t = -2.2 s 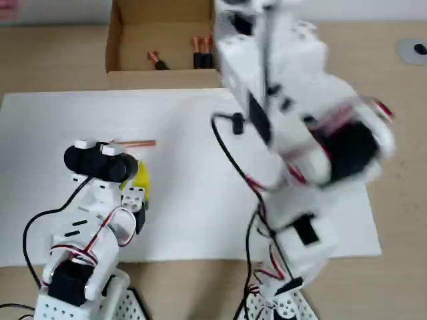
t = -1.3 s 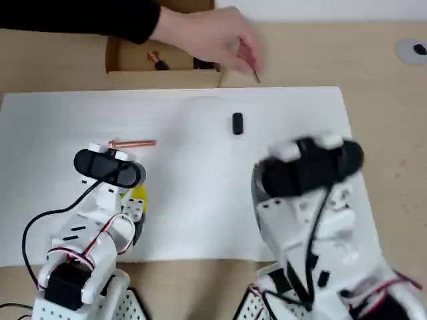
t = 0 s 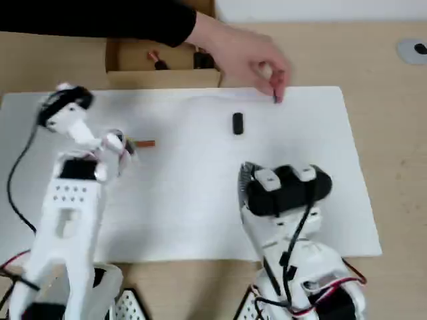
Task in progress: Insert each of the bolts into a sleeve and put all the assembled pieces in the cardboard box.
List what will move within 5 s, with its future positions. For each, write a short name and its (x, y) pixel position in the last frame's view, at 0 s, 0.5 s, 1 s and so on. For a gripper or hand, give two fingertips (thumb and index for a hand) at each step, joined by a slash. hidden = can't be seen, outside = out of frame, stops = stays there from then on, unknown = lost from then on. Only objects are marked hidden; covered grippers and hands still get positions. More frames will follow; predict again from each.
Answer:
copper bolt: (132, 144) (132, 144) (132, 144) (132, 144) (132, 144) (132, 144) (132, 141) (134, 129) (136, 122) stops
small silver screw: (275, 97) (275, 97) (275, 97) hidden hidden hidden hidden hidden hidden hidden (270, 112)
left gripper: (120, 135)/(131, 140) (107, 133)/(115, 142) (95, 131)/(99, 145) (92, 130)/(96, 147) (92, 130)/(95, 150) (94, 130)/(97, 154) (105, 132)/(110, 158) (116, 124)/(118, 156) (121, 113)/(121, 147) (123, 108)/(118, 134) (127, 107)/(119, 123)
right gripper: (246, 163)/(254, 163) (251, 162)/(258, 162) (256, 161)/(263, 160) stops
human hand: (272, 94)/(279, 100) (272, 93)/(278, 97) (271, 93)/(277, 95) (268, 94)/(276, 95) (264, 95)/(275, 96) (264, 99)/(277, 100) (270, 102)/(278, 100) (271, 108)/(278, 101) (267, 114)/(274, 109) (272, 115)/(278, 108) (267, 98)/(276, 93)

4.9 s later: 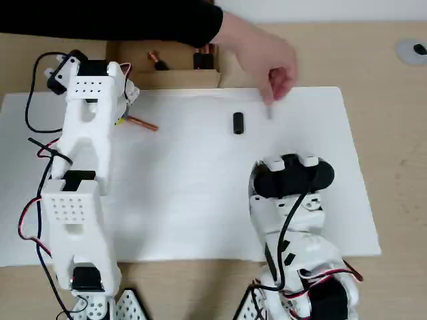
copper bolt: (136, 121) (140, 115) (145, 109) (149, 103) (151, 102) (153, 101) (152, 101) (153, 101) (152, 104) (151, 107) (149, 113)
left gripper: (127, 108)/(119, 123) (130, 105)/(121, 124) (134, 102)/(122, 125) (137, 99)/(124, 125) (145, 95)/(131, 118) (150, 92)/(135, 112) (147, 91)/(133, 110) (149, 93)/(136, 110) (149, 96)/(138, 111) (149, 100)/(139, 113) (148, 106)/(140, 117)
right gripper: (258, 161)/(264, 160) (257, 161)/(264, 160) (257, 162)/(264, 160) (257, 162)/(264, 161) (257, 163)/(264, 161) (257, 163)/(263, 162) (255, 163)/(262, 162) (253, 159)/(260, 157) (251, 159)/(258, 158) (250, 160)/(257, 158) (239, 153)/(255, 149)
human hand: (269, 104)/(277, 99) (260, 72)/(272, 69) (251, 40)/(267, 39) (242, 8)/(262, 9) outside outside outside outside outside outside outside

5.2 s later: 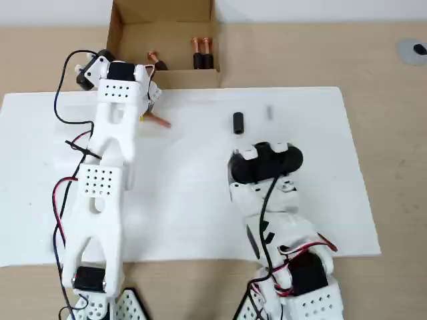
copper bolt: (149, 115) (161, 107) (165, 64) (163, 45) (137, 121) (116, 130) (121, 132) (128, 139) (123, 142) (113, 140) (105, 138)
left gripper: (147, 109)/(141, 119) (161, 97)/(154, 102) (163, 58)/(167, 60) (158, 42)/(172, 42) (130, 122)/(143, 122) (108, 129)/(121, 127) (113, 131)/(126, 130) (122, 140)/(133, 139) (116, 142)/(128, 140) (107, 140)/(118, 137) (98, 139)/(109, 134)
right gripper: (234, 151)/(255, 146) (237, 153)/(263, 147) (244, 140)/(270, 136) (244, 123)/(271, 121) (216, 96)/(248, 87) (222, 98)/(255, 88) (228, 105)/(260, 96) (227, 113)/(256, 107) (227, 124)/(251, 121) (226, 124)/(244, 122) (226, 124)/(239, 122)

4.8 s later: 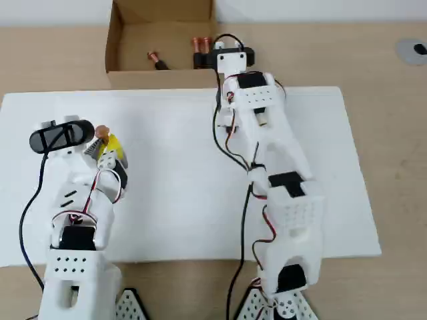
copper bolt: (107, 138) (101, 139) (97, 133) (91, 118) (110, 124) (141, 156) (141, 158) (154, 148) (157, 153) (150, 155) (147, 149)
black sleeve: (232, 123) (232, 123) hidden hidden hidden hidden (201, 163) (171, 184) (170, 187) (172, 180) (171, 174)
left gripper: (101, 139)/(112, 135) (93, 139)/(105, 134) (90, 133)/(102, 128) (82, 115)/(94, 110) (100, 118)/(113, 114) (129, 148)/(145, 144) (123, 149)/(142, 144) (136, 138)/(154, 134) (141, 142)/(158, 139) (133, 144)/(152, 141) (128, 139)/(147, 135)
right gripper: (225, 124)/(240, 122) (226, 124)/(239, 121) (230, 107)/(242, 104) (242, 88)/(257, 84) (244, 101)/(259, 96) (231, 144)/(244, 139) (196, 168)/(208, 161) (165, 189)/(176, 177) (164, 191)/(175, 178) (166, 185)/(179, 174) (165, 180)/(178, 168)

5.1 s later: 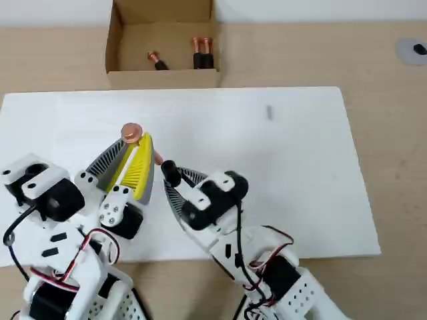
copper bolt: (147, 148) (149, 145) (151, 142) (151, 138) (153, 141) (153, 146) (157, 152) (166, 162) (174, 171) (189, 155) (207, 72)
black sleeve: (171, 173) (171, 170) (170, 168) (170, 166) (170, 167) (170, 167) (170, 167) (171, 168) (173, 169) (188, 153) (206, 72)
left gripper: (127, 137)/(147, 133) (130, 135)/(150, 131) (132, 132)/(153, 129) (132, 129)/(153, 126) (136, 132)/(156, 128) (135, 135)/(155, 132) (140, 141)/(160, 140) (152, 153)/(172, 155) (164, 171)/(184, 181) (118, 174)/(144, 180) (76, 172)/(101, 165)
right gripper: (165, 179)/(178, 167) (164, 176)/(178, 164) (164, 174)/(177, 161) (163, 173)/(176, 159) (163, 173)/(177, 159) (163, 173)/(177, 159) (163, 173)/(177, 159) (164, 173)/(178, 159) (165, 173)/(179, 157) (179, 155)/(196, 141) (195, 71)/(216, 65)

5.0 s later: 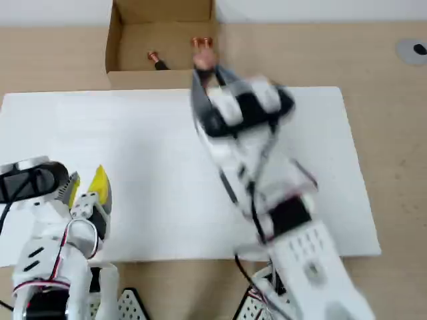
copper bolt: (207, 72) hidden hidden hidden (177, 73) stops
left gripper: (76, 172)/(101, 165) (75, 163)/(80, 162) (75, 166)/(80, 165) (75, 169)/(81, 167) (76, 169)/(81, 167) (91, 166)/(97, 165) (93, 165)/(98, 165) (98, 169)/(103, 169) (102, 174)/(108, 173) (108, 182)/(113, 182) (110, 190)/(115, 189)
right gripper: (195, 71)/(216, 65) (165, 13)/(179, 8) (177, 20)/(191, 16) (189, 27)/(202, 23) (185, 13)/(207, 7) (206, 13)/(230, 7) (235, 10)/(260, 9) (246, 88)/(267, 86) (248, 151)/(266, 148) (246, 176)/(257, 173) (242, 185)/(250, 183)

